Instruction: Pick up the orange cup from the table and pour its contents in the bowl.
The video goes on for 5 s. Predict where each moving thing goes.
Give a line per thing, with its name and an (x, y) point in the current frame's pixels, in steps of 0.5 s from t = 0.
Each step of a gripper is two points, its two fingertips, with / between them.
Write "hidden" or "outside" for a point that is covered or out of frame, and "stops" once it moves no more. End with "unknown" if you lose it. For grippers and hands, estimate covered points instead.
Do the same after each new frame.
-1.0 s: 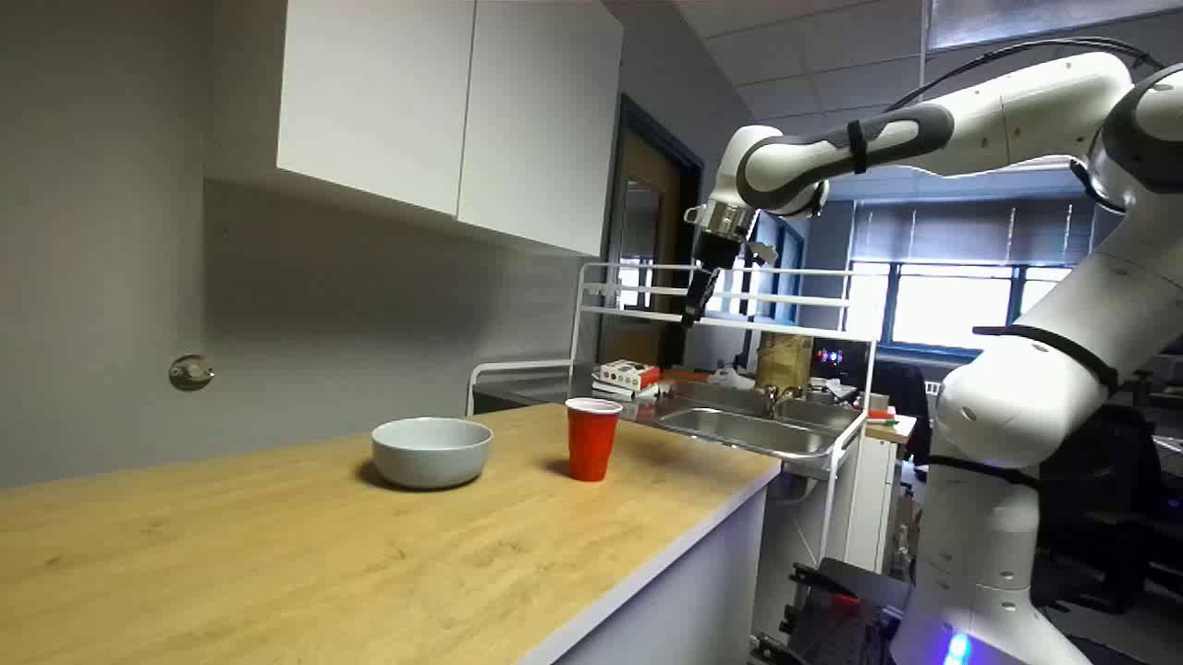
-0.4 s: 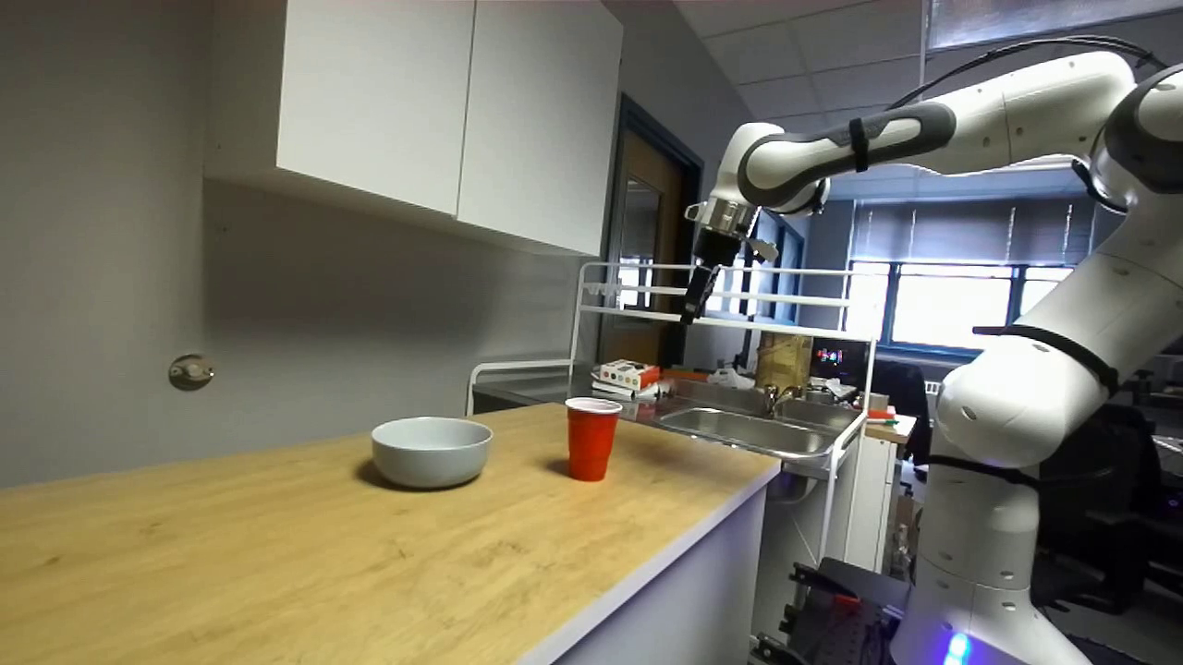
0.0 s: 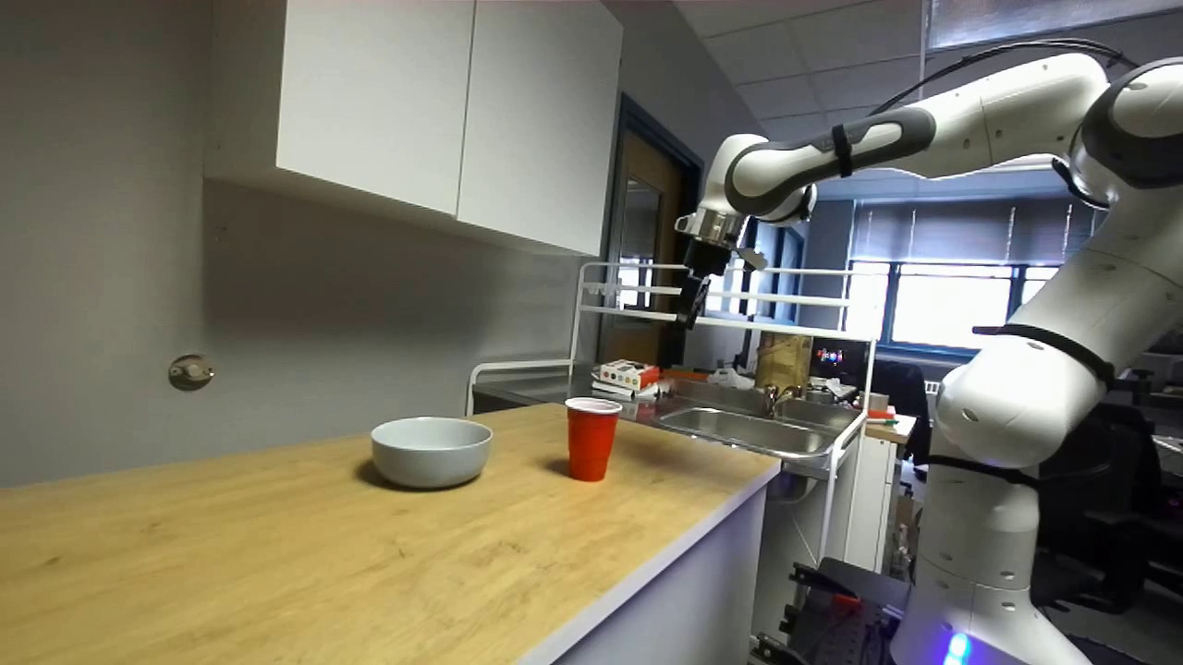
orange plastic cup: (591, 438) (591, 438) (591, 438) (591, 438) (591, 438) (588, 433) (569, 414) (534, 398) (507, 401) (491, 399) (475, 388)
gripper: (685, 327)/(677, 333) (644, 360)/(631, 363) (619, 391)/(595, 390) (619, 415)/(593, 413) (612, 421)/(601, 420) (606, 417)/(605, 417) (586, 399)/(585, 399) (549, 376)/(548, 377) (525, 379)/(524, 380) (503, 379)/(502, 379) (488, 363)/(487, 364)

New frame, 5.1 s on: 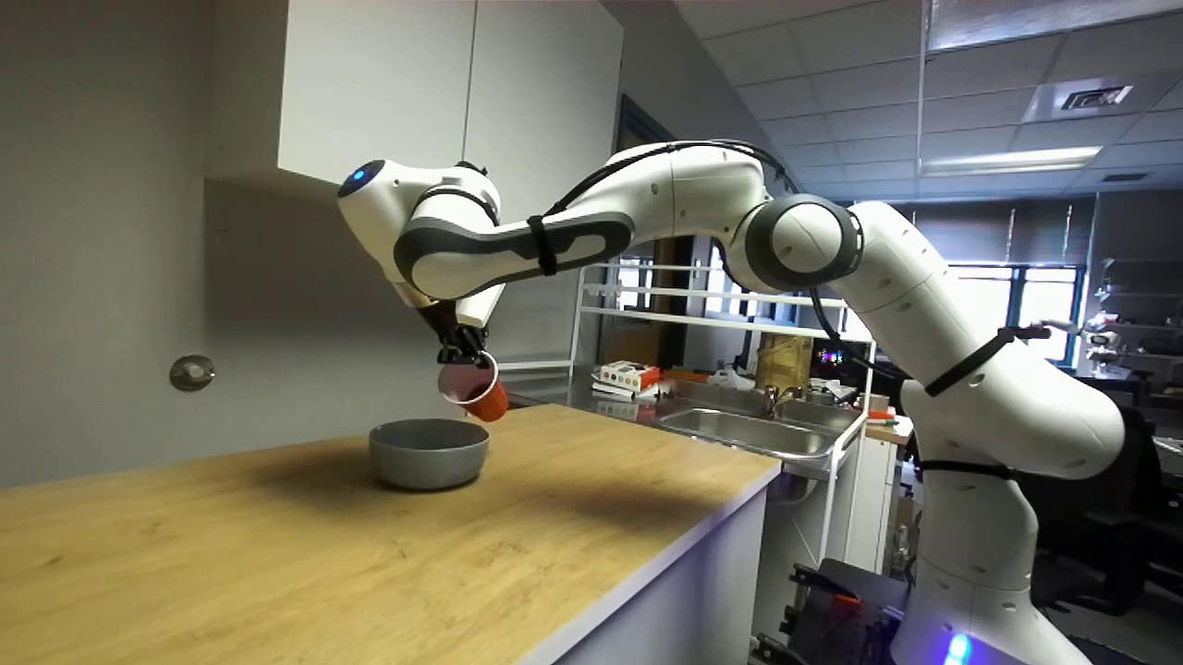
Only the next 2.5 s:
orange plastic cup: (473, 386) (453, 364) hidden hidden hidden hidden
gripper: (485, 360)/(485, 362) (461, 338)/(461, 339) (448, 322)/(447, 324) (455, 321)/(455, 322) (469, 314)/(468, 316) (488, 296)/(488, 298)

